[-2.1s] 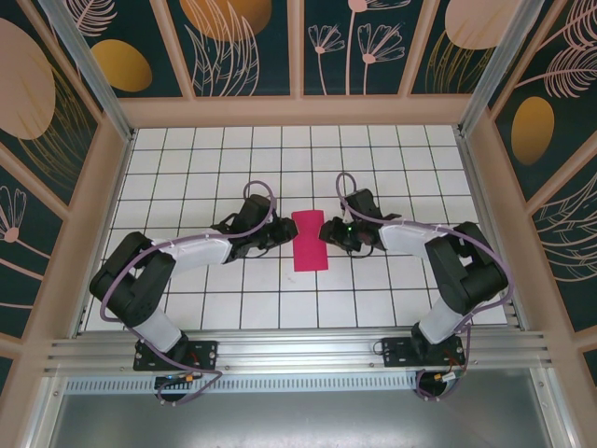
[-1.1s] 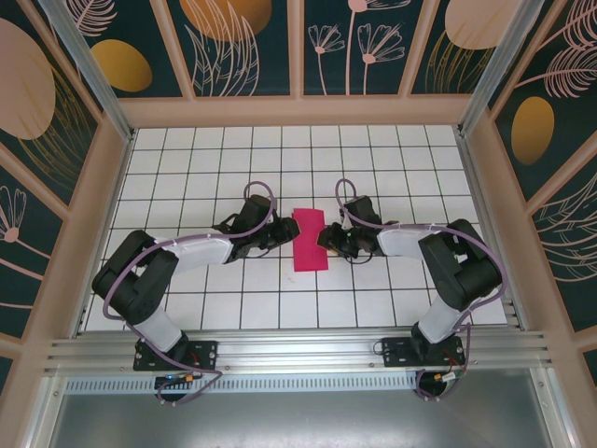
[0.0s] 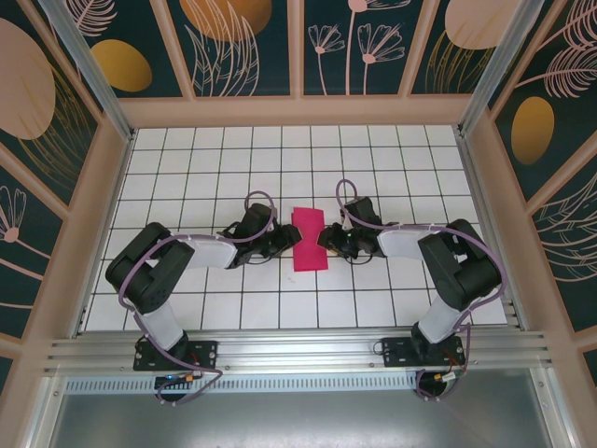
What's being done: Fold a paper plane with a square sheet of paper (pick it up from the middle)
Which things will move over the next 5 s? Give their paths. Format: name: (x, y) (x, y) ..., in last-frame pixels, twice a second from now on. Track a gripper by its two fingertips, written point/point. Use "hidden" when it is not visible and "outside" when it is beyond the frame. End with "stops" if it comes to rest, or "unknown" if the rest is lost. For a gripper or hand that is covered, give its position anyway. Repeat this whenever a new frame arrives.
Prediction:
pink folded paper: (310, 240) (310, 240) (310, 239) (311, 239) (304, 233) (304, 239) (305, 241) (305, 241) (305, 241) (303, 240) (298, 247)
robot's left gripper: (291, 243)/(300, 238) (292, 245)/(300, 239) (297, 243)/(304, 238) (305, 237)/(306, 236) (297, 227)/(298, 227) (302, 236)/(303, 236) (303, 237)/(303, 236) (303, 237)/(303, 236) (302, 236)/(302, 236) (295, 235)/(303, 232) (271, 222)/(282, 215)
robot's right gripper: (319, 243)/(327, 247) (319, 243)/(327, 247) (319, 242)/(327, 247) (326, 233)/(338, 239) (322, 238)/(334, 239) (326, 237)/(339, 238) (292, 264)/(309, 255) (286, 268)/(305, 256) (297, 259)/(302, 257) (300, 257)/(301, 256) (291, 260)/(292, 259)

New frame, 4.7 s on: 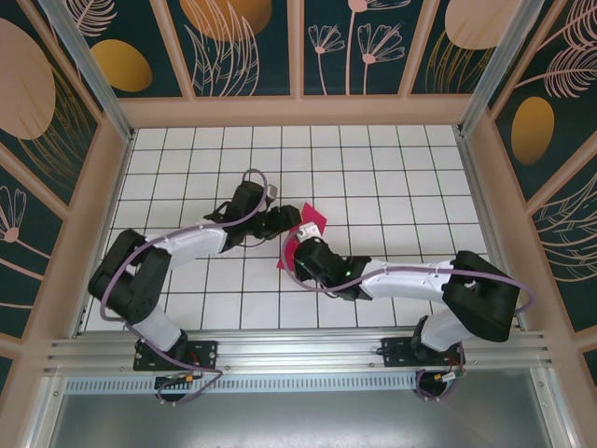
pink folded paper: (302, 240) (297, 249) stops
robot's left gripper: (288, 226)/(300, 219) (268, 231)/(273, 227) (275, 251)/(278, 250) (284, 260)/(284, 260) stops

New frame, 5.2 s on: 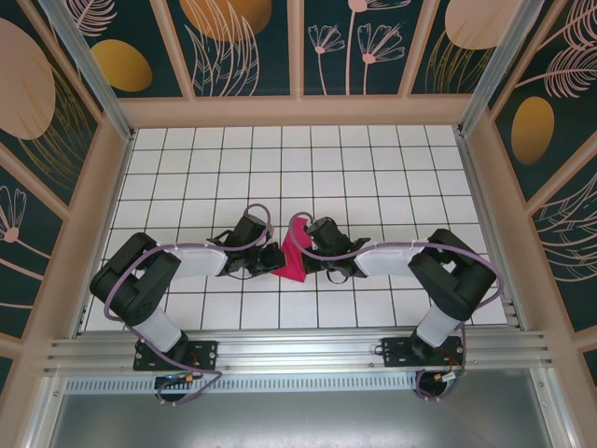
robot's left gripper: (283, 263)/(284, 263) (283, 263)/(284, 263) (283, 263)/(284, 263) (280, 255)/(283, 254) (292, 238)/(293, 237) (295, 243)/(297, 242) (291, 249)/(293, 248) stops
robot's right gripper: (306, 258)/(306, 257) (306, 258)/(306, 258) (306, 258)/(306, 258) (306, 258)/(307, 258) (306, 258)/(306, 258) (306, 258)/(306, 258) (305, 258)/(306, 258) (301, 257)/(309, 256) (297, 252)/(298, 252) (294, 263)/(294, 263) (296, 267)/(296, 267)

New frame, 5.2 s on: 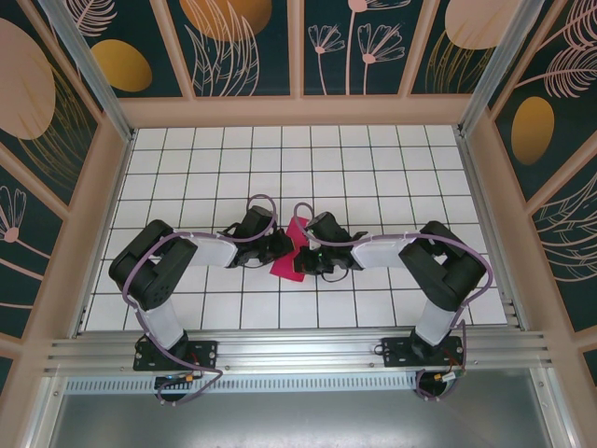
robot's left gripper: (291, 249)/(292, 248) (291, 249)/(292, 248) (291, 249)/(292, 248) (292, 249)/(292, 248) (292, 249)/(292, 248) (292, 249)/(292, 248) (292, 249)/(292, 248) (291, 248)/(293, 247) (280, 238)/(281, 237) (278, 222)/(280, 221) (290, 244)/(291, 243)

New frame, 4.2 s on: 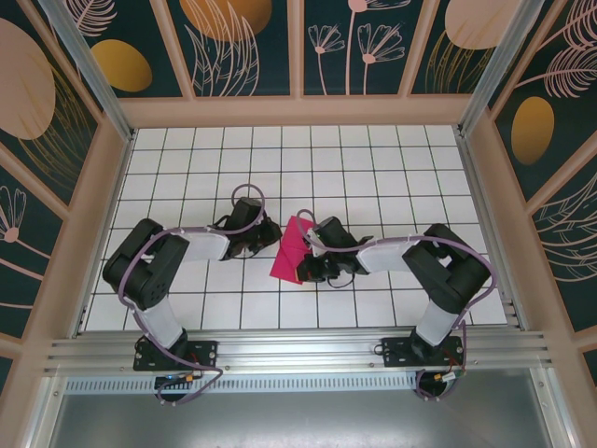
robot's left gripper: (277, 234)/(279, 233) (285, 233)/(286, 232) (288, 246)/(289, 245) (288, 245)/(289, 245) (288, 245)/(289, 245) (288, 245)/(288, 245) (288, 245)/(289, 245) (288, 245)/(289, 245) (286, 238)/(288, 236) (287, 234)/(289, 233) (287, 246)/(288, 245)
robot's right gripper: (299, 277)/(299, 277) (299, 275)/(300, 275) (299, 275)/(300, 275) (291, 260)/(292, 260) (291, 264)/(291, 264) (296, 272)/(297, 272) (301, 278)/(302, 278) (304, 281)/(304, 281) (304, 258)/(311, 259) (302, 255)/(312, 258) (301, 253)/(311, 257)

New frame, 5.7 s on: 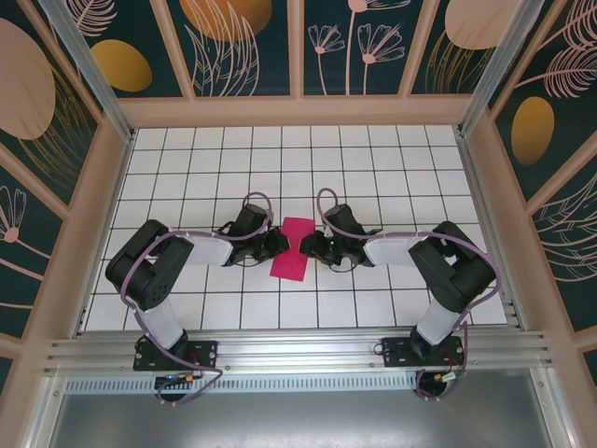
pink folded paper: (293, 248) (292, 248) (292, 248) (296, 243) (314, 220) (339, 217) (316, 237) (301, 242) stops
robot's left gripper: (287, 247)/(288, 246) (287, 247)/(288, 246) (286, 245)/(288, 244) (286, 245)/(287, 244) (282, 230)/(285, 228) (247, 218)/(251, 215) (211, 222)/(215, 219) (221, 227)/(228, 222) (275, 227)/(280, 225) (276, 231)/(281, 227) (278, 234)/(284, 230)
robot's right gripper: (301, 249)/(310, 253) (300, 250)/(308, 254) (299, 254)/(306, 257) (297, 253)/(301, 255) (305, 246)/(306, 246) (344, 216)/(345, 216) (314, 249)/(318, 247) (298, 223)/(311, 224) (322, 222)/(331, 226) (307, 223)/(315, 227) (303, 228)/(309, 231)

